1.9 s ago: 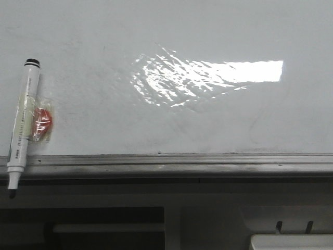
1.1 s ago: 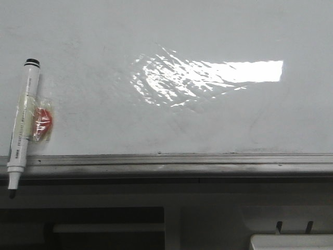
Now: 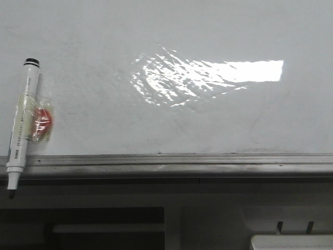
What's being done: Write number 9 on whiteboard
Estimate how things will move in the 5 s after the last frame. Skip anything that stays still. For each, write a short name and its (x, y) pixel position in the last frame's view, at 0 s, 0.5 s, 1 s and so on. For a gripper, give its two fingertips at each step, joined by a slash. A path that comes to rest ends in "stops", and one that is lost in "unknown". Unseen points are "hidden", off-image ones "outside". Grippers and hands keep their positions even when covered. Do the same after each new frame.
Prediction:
white marker with taped red magnet: (24, 126) (24, 126) (24, 126) (24, 126) (24, 126) (24, 126) (28, 124) (33, 122) (82, 96) (121, 82) (129, 80)
left gripper: outside outside outside outside outside (17, 154)/(3, 146) (25, 154)/(9, 145) (38, 155)/(21, 145) (77, 139)/(58, 120) (112, 130)/(93, 102) (120, 130)/(99, 100)
right gripper: outside outside outside outside outside outside outside outside (324, 65)/(332, 81) (173, 41)/(216, 49) (136, 48)/(164, 52)

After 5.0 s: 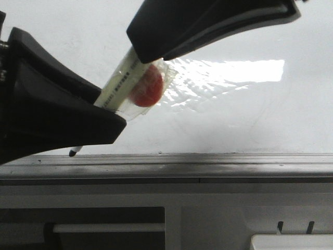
white marker with taped red magnet: (129, 80) (133, 78) (158, 8) (145, 7) (149, 34) (150, 11) (164, 27) (88, 26) (93, 23) (78, 48) (63, 74)
left gripper: (120, 130)/(99, 100) (116, 111)/(99, 76) outside outside outside outside outside (94, 82)/(63, 46) (95, 72)/(68, 45) (83, 84)/(57, 45) (70, 96)/(46, 44)
right gripper: (136, 48)/(164, 52) (135, 49)/(161, 54) outside outside (153, 7)/(173, 15) outside (174, 1)/(194, 9) (109, 0)/(129, 1) (112, 0)/(132, 1) (129, 3)/(144, 7) (146, 7)/(156, 12)

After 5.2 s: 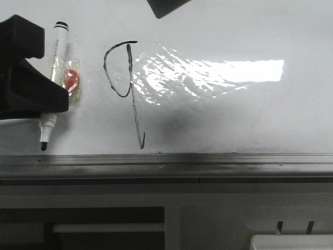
white marker with taped red magnet: (57, 84) (52, 77) (52, 77) (50, 81) stops
left gripper: (66, 101)/(42, 44) (63, 93)/(42, 39) (64, 93)/(46, 36) (69, 99)/(49, 43) (62, 71)/(26, 8) outside outside outside outside outside outside

